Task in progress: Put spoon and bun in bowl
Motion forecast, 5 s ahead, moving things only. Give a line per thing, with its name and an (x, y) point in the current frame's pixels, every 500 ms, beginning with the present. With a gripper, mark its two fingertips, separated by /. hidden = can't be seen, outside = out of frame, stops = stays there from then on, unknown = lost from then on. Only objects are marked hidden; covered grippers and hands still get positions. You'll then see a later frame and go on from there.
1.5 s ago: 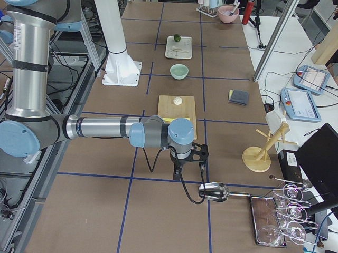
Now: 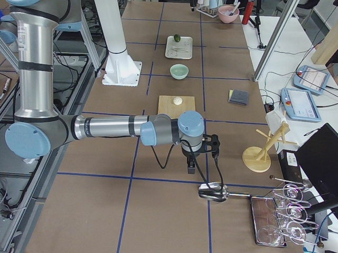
robot's left gripper: (194, 7)/(192, 11) (192, 21)/(191, 26) (187, 37)/(188, 42) (185, 44)/(186, 50) (184, 47)/(184, 51) (183, 48)/(183, 52) (182, 48)/(182, 52) (182, 49)/(182, 51) (181, 46)/(181, 48) (181, 44)/(181, 45) (183, 47)/(184, 47)
robot's right gripper: (191, 151)/(191, 170) (193, 145)/(193, 163) (194, 130)/(194, 147) (197, 117)/(196, 132) (198, 109)/(196, 124) (197, 108)/(196, 122) (197, 108)/(196, 122) (197, 108)/(196, 122) (197, 107)/(196, 122) (195, 104)/(194, 117) (189, 100)/(188, 112)

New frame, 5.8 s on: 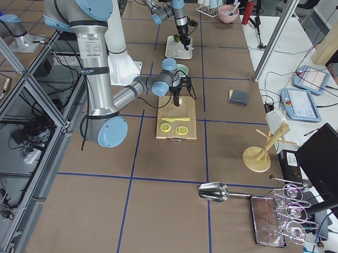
white spoon: (179, 50) (179, 50) (179, 50) (180, 55) (182, 60) (183, 63) hidden hidden hidden (183, 69) (183, 69)
white bun: (177, 100) (177, 100) (178, 100) (179, 98) (180, 97) (182, 94) (183, 90) (185, 82) (185, 72) (185, 63) (182, 63)
robot's left gripper: (187, 50)/(188, 50) (187, 50)/(188, 50) (187, 51)/(188, 51) (189, 54)/(190, 55) (186, 60)/(187, 61) (185, 63)/(186, 64) (182, 59)/(187, 61) (185, 47)/(189, 51) (190, 36)/(192, 40) (194, 24)/(195, 30) (197, 16)/(196, 22)
robot's right gripper: (179, 95)/(178, 106) (177, 95)/(177, 105) (177, 97)/(177, 104) (177, 99)/(177, 101) (179, 97)/(179, 99) (180, 95)/(180, 96) (182, 92)/(182, 93) (185, 77)/(185, 78) (186, 64)/(186, 65) (182, 63)/(182, 65) (181, 63)/(180, 69)

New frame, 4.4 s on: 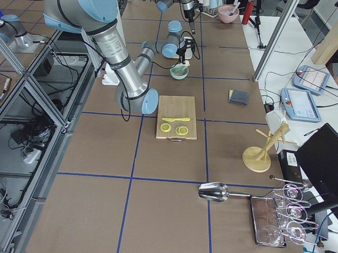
white bun: (185, 63) (183, 63) (180, 65) (179, 71) (177, 74) hidden hidden (177, 74) stops
robot's left gripper: (194, 27)/(194, 32) (197, 18)/(196, 24) (199, 11)/(197, 17) (203, 3)/(200, 9) outside outside outside outside outside stops
robot's right gripper: (183, 63)/(183, 64) (181, 63)/(181, 68) (180, 62)/(180, 72) (182, 65)/(182, 74) (190, 73)/(191, 82) (198, 92)/(201, 103) (201, 122)/(207, 136) (201, 147)/(205, 165) (201, 158)/(204, 176) (196, 169)/(198, 189) (196, 170)/(197, 190)

